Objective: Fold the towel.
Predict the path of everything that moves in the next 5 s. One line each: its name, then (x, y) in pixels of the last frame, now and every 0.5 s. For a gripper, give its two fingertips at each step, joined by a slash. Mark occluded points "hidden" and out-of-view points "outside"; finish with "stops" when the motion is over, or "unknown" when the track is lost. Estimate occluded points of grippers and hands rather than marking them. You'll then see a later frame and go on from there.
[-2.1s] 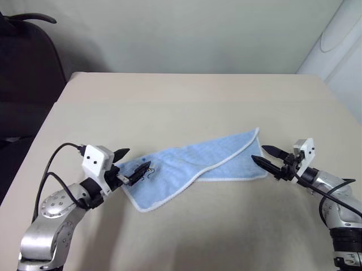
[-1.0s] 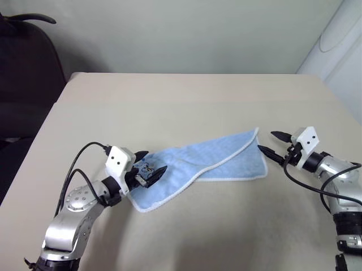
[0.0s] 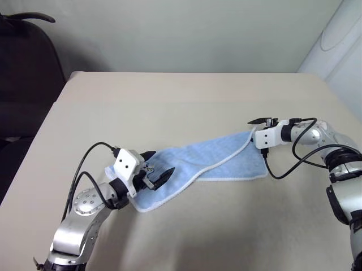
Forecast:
light blue towel: (191, 166) (191, 166) (191, 166) (195, 167) (193, 165) (204, 158) (217, 142) (229, 120) (218, 141) (206, 145) (207, 144)
left gripper: (156, 151)/(175, 167) (150, 167)/(161, 190) (145, 185)/(147, 216) (156, 199)/(155, 212) (153, 198)/(153, 201) (155, 158)/(156, 161) (156, 138)/(156, 141) (152, 134)/(153, 137) (147, 150)/(148, 152) (140, 148)/(141, 150) (139, 144)/(146, 151)
right gripper: (247, 123)/(251, 139) (247, 129)/(250, 139) (247, 133)/(248, 137) (246, 136)/(248, 140) (250, 136)/(252, 139) (264, 123)/(265, 127) (284, 118)/(285, 121) (307, 121)/(308, 123) (288, 129)/(288, 132) (267, 114)/(268, 117) (271, 120)/(272, 124)

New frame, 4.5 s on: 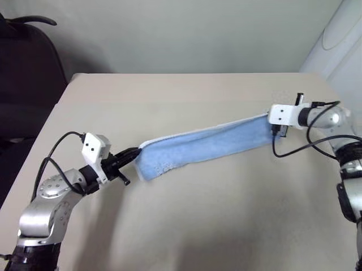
light blue towel: (206, 145) (207, 144) (207, 144) (207, 144) (201, 143) (201, 146) (218, 140) (206, 143) (197, 147) stops
left gripper: (140, 148)/(141, 150) (139, 144)/(146, 151) (137, 141)/(151, 152) (147, 146)/(163, 163) (157, 155)/(170, 174) (150, 169)/(163, 187) (156, 154)/(170, 171) (157, 153)/(173, 168) (159, 158)/(172, 170) (161, 169)/(165, 174) (164, 169)/(165, 172)
right gripper: (267, 114)/(268, 117) (271, 120)/(272, 124) (274, 127)/(275, 130) (275, 127)/(277, 133) (260, 121)/(267, 137) (266, 126)/(268, 130) (279, 111)/(280, 115) (243, 127)/(242, 135) (223, 144)/(221, 153) (224, 143)/(224, 147) (222, 142)/(223, 144)

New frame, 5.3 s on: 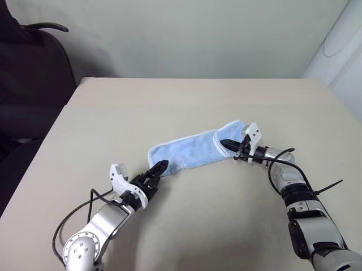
light blue towel: (199, 148) (196, 148) (195, 144) (203, 139) (213, 138) stops
left gripper: (167, 160)/(168, 164) (160, 163)/(161, 167) (161, 144)/(161, 148) (198, 133)/(197, 136) (232, 137)/(230, 139) (225, 128)/(223, 130) (209, 143)/(208, 145) (195, 125)/(194, 127) (167, 136)/(166, 138) (155, 144)/(155, 147) (157, 146)/(157, 148)
right gripper: (220, 141)/(221, 143) (223, 133)/(224, 135) (231, 123)/(233, 126) (242, 115)/(243, 117) (251, 118)/(252, 121) (248, 117)/(249, 119) (225, 134)/(226, 137) (230, 132)/(226, 136) (231, 133)/(232, 138) (223, 139)/(226, 144) (220, 138)/(224, 142)

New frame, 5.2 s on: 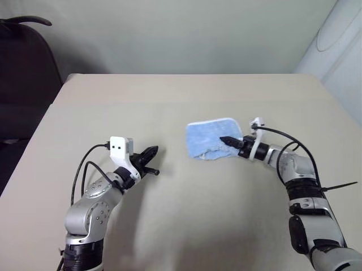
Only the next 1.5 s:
light blue towel: (214, 139) (307, 138) (325, 139) (320, 139)
left gripper: (158, 146)/(158, 149) (163, 145)/(163, 148) (168, 145)/(168, 148) (164, 144)/(164, 147)
right gripper: (219, 138)/(223, 142) (312, 142)/(313, 146) (330, 142)/(331, 147) (332, 124)/(344, 128)

